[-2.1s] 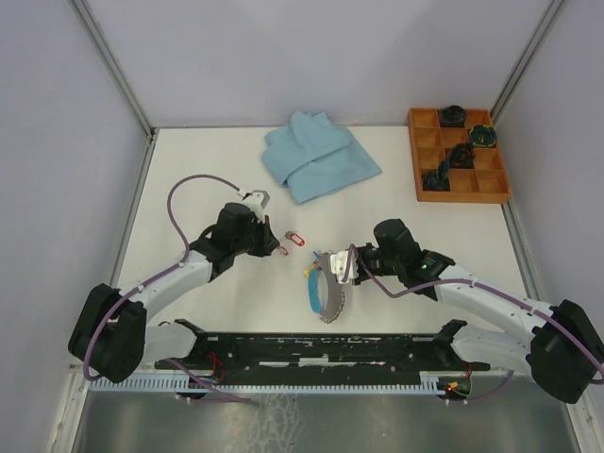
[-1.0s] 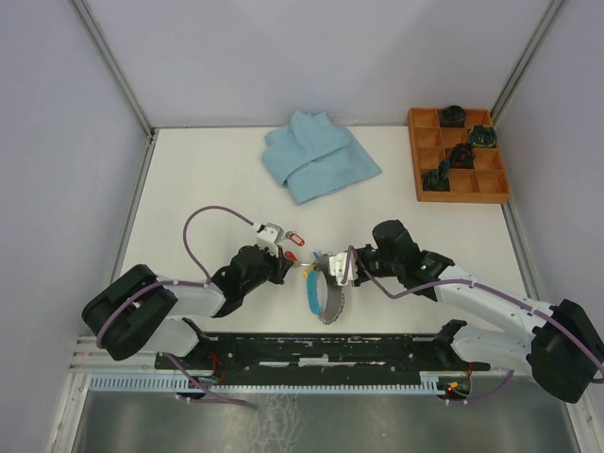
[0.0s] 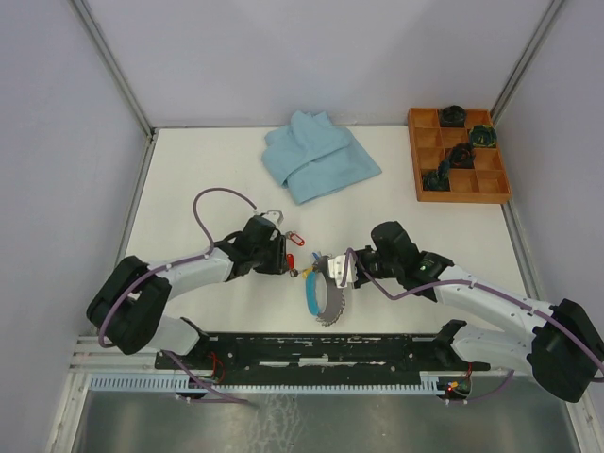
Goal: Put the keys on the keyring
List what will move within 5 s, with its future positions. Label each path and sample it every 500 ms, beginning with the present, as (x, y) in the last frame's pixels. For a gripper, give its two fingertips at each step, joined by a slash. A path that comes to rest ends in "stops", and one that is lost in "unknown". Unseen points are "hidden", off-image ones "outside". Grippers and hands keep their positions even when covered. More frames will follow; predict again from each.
large keyring with blue handle: (325, 290) (325, 290) (325, 291) (325, 291) (325, 290) (328, 286) (332, 279) (331, 270) (335, 277) stops
key with red tag: (292, 264) (292, 264) (293, 264) (292, 262) (286, 252) (291, 246) (303, 252) (310, 254) (312, 257) stops
robot's left gripper: (278, 267)/(288, 267) (287, 270)/(291, 270) (291, 270)/(292, 270) (289, 269)/(289, 269) (285, 246)/(285, 246) (289, 241)/(289, 241) (306, 247)/(306, 247) (312, 251)/(312, 251) (316, 256)/(316, 256) stops
robot's right gripper: (337, 266)/(337, 266) (337, 266)/(337, 266) (338, 267)/(338, 267) (339, 267)/(339, 267) (339, 267)/(339, 267) (338, 261)/(338, 261) (334, 249)/(334, 249) (328, 244)/(328, 244) (327, 251)/(327, 251) stops

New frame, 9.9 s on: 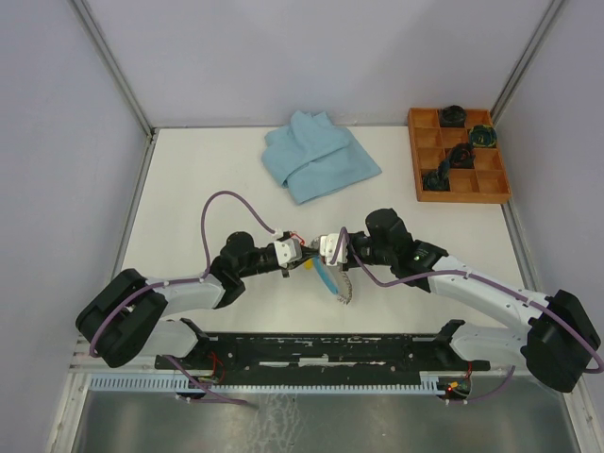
large keyring with blue handle: (330, 275) (330, 275) (330, 275) (330, 275) (330, 275) (330, 275) (330, 275) (330, 276) (331, 278) (331, 275) (342, 269)
robot's right gripper: (326, 249)/(326, 249) (326, 248)/(326, 248) (326, 248)/(326, 248) (326, 248)/(326, 248) (326, 248)/(326, 248) (326, 248)/(326, 248) (326, 248)/(326, 248) (326, 248)/(326, 248) (326, 250)/(326, 250) (327, 249)/(327, 249) (343, 240)/(343, 240)

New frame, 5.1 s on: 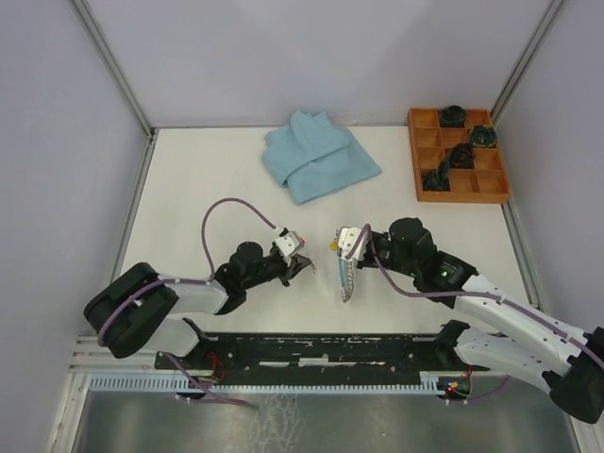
large keyring with blue handle: (345, 268) (349, 271) (351, 273) (349, 274) (344, 275) (342, 275) (342, 275) (340, 274) (322, 260) (303, 261) (289, 262)
key with red tag: (311, 265) (328, 271) stops
robot's left gripper: (311, 261)/(311, 261) (325, 258)/(327, 260) (325, 236)/(330, 245) (336, 247)/(339, 258) (342, 251)/(343, 255) (343, 253)/(344, 253) (342, 254)/(342, 255) (342, 256)/(342, 256) (326, 239)/(326, 239) (291, 243)/(291, 243) (276, 247)/(276, 247)
robot's right gripper: (345, 240)/(345, 240) (353, 245)/(353, 245) (352, 249)/(352, 249) (349, 250)/(349, 250) (345, 250)/(345, 250) (344, 251)/(344, 251) (343, 252)/(343, 252) (342, 253)/(342, 253) (338, 247)/(342, 236) (339, 247)/(348, 235) (326, 272)/(332, 263)

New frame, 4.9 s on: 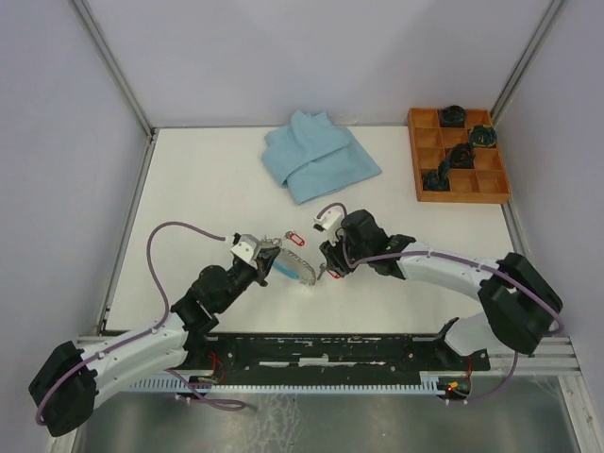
key with red tag: (329, 272) (328, 270) (328, 270) (328, 274) (328, 276) (327, 277) (330, 268) (336, 266) (339, 266) (339, 263) (342, 266)
robot's right gripper: (328, 266)/(335, 257) (315, 265)/(321, 255) (313, 262)/(320, 253) (319, 271)/(325, 262) (327, 273)/(331, 267) (328, 270)/(330, 267) (334, 265)/(334, 265) (342, 268)/(342, 268) (346, 261)/(346, 261) (338, 254)/(338, 254) (336, 255)/(336, 255)

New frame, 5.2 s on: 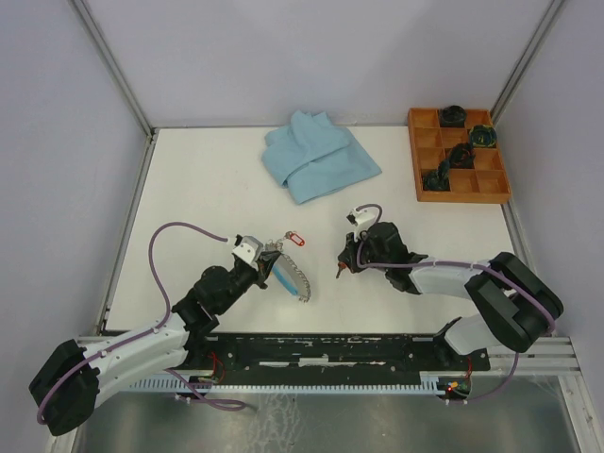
large keyring with blue handle: (289, 274) (289, 274) (289, 274) (289, 274) (289, 274) (289, 274) (289, 274) (291, 275) (303, 272) (309, 273) (311, 279)
key with red tag: (342, 268) (346, 269) (348, 268) (351, 268) (351, 268) (352, 267) (352, 267) (350, 269) (347, 259) (349, 255) (343, 255)
robot's left gripper: (278, 252)/(278, 252) (278, 252)/(278, 252) (278, 252)/(278, 252) (278, 252)/(278, 252) (278, 252)/(278, 252) (278, 252)/(278, 252) (278, 252)/(278, 252) (281, 252)/(281, 252) (299, 251)/(299, 251) (310, 254)/(310, 254) (310, 256)/(310, 256)
robot's right gripper: (339, 256)/(339, 256) (343, 260)/(347, 258) (345, 256)/(351, 253) (342, 263)/(346, 260) (346, 263)/(348, 261) (348, 261)/(349, 259) (348, 261)/(348, 261) (346, 261)/(346, 261) (348, 250)/(348, 250) (353, 247)/(353, 247) (345, 252)/(345, 252)

